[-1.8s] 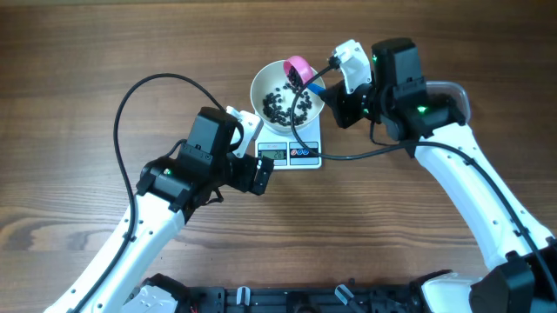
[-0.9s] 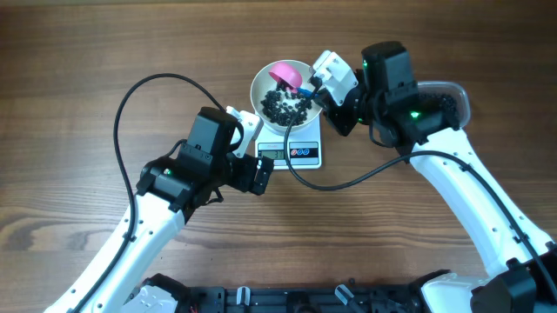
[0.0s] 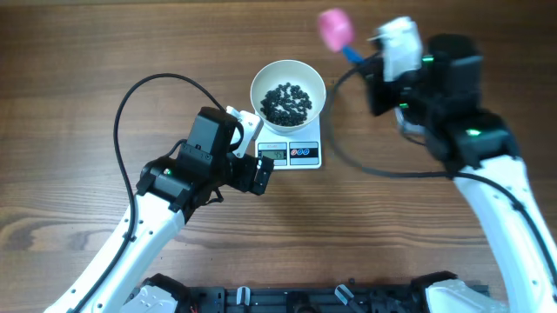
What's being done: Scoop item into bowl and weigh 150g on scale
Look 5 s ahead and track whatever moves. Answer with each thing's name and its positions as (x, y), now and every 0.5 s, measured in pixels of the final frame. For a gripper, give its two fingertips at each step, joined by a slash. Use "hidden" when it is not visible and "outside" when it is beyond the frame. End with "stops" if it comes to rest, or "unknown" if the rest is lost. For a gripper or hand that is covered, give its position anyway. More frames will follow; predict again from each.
pink scoop with blue handle: (341, 39) (473, 71) (455, 94) (453, 99) (446, 102) (448, 103) (445, 103) (439, 104) (433, 105) (428, 106) (427, 108)
robot's right gripper: (366, 65)/(369, 64) (477, 93)/(481, 94) (463, 107)/(466, 108) (465, 113)/(468, 114) (452, 114)/(455, 114) (455, 118)/(458, 119) (439, 127)/(442, 127) (433, 129)/(436, 130) (431, 130)/(434, 130) (425, 130)/(427, 130) (423, 131)/(425, 131)

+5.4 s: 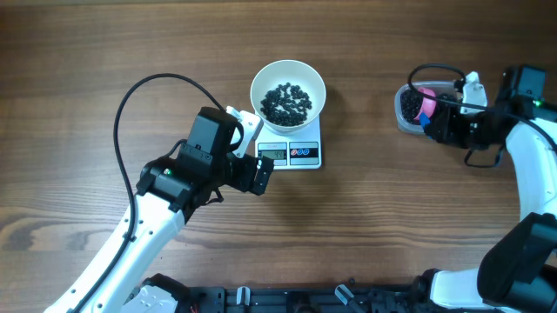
pink scoop with blue handle: (426, 110) (423, 110) (423, 110) (425, 107) (434, 104) (446, 101) (443, 90) (440, 79) (415, 70) (367, 74) (324, 83)
robot's right gripper: (427, 130)/(430, 131) (426, 130)/(428, 130) (426, 129)/(428, 130) (435, 127)/(437, 128) (437, 125)/(439, 126) (458, 122)/(460, 123) (470, 115)/(471, 117) (470, 105)/(470, 107) (435, 96)/(434, 98) (379, 92)/(379, 93) (335, 102)/(336, 103)

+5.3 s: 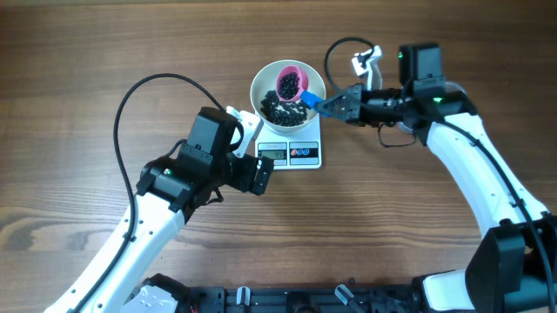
pink scoop with blue handle: (298, 89) (303, 81) (308, 73) (305, 73) (305, 81) (305, 76) (306, 68) (376, 71) (446, 74) (461, 102) (452, 105)
robot's right gripper: (321, 107)/(323, 108) (325, 97)/(327, 97) (328, 95)/(330, 94) (323, 97)/(326, 96) (324, 104)/(327, 103) (319, 105)/(322, 103) (322, 97)/(325, 95) (366, 78)/(369, 78) (451, 99)/(454, 100) (468, 124)/(472, 124) (451, 130)/(454, 130)

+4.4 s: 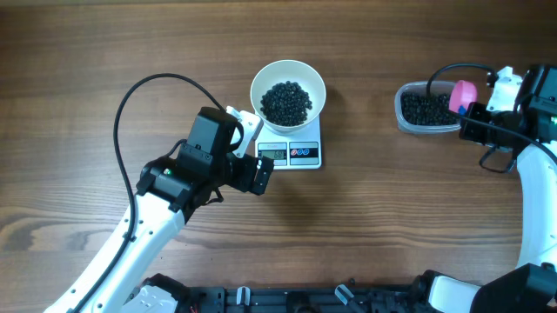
pink scoop with blue handle: (463, 101) (455, 105) (439, 106) (426, 111) (422, 112) (421, 111) (421, 110) (427, 107) (440, 97) (454, 86) (468, 75)
robot's right gripper: (466, 123)/(469, 124) (455, 128)/(459, 129) (439, 132)/(442, 133) (426, 136)/(429, 136) (420, 134)/(423, 134) (426, 130)/(428, 131) (424, 130)/(426, 131) (439, 126)/(440, 127) (461, 123)/(462, 124) (480, 114)/(479, 116) (487, 104)/(485, 106)

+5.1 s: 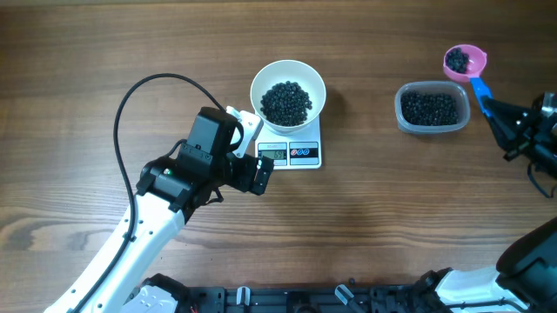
pink scoop with blue handle: (471, 73) (419, 65) (365, 61) (315, 67) (321, 71) (324, 74) (310, 72) (307, 75) (304, 78) (336, 73) (422, 57)
robot's right gripper: (486, 102)/(484, 104) (434, 94)/(433, 96) (396, 86)/(395, 87) (338, 92)/(338, 92) (340, 99)/(341, 100) (352, 90)/(354, 90) (333, 97)/(335, 96) (332, 100)/(334, 98) (329, 103)/(331, 100) (318, 99)/(321, 97) (415, 63)/(418, 63)

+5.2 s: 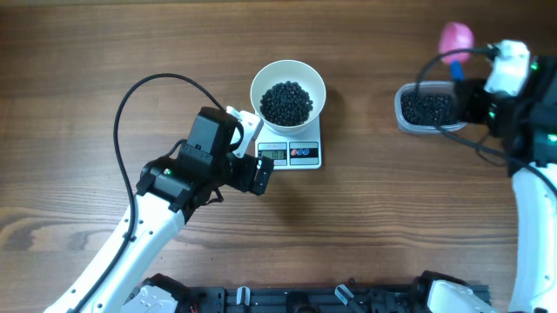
pink scoop with blue handle: (456, 51) (459, 88) (449, 106) (452, 106) (444, 106) (439, 105) (433, 107) (422, 110) (419, 109) (421, 110) (430, 107)
robot's right gripper: (459, 87)/(462, 87) (464, 115)/(468, 114) (460, 129)/(463, 128) (461, 130)/(465, 129) (447, 128)/(450, 127) (455, 126)/(458, 125) (439, 133)/(442, 132) (423, 134)/(426, 133) (427, 132)/(430, 131) (434, 131)/(436, 131) (443, 128)/(445, 129)

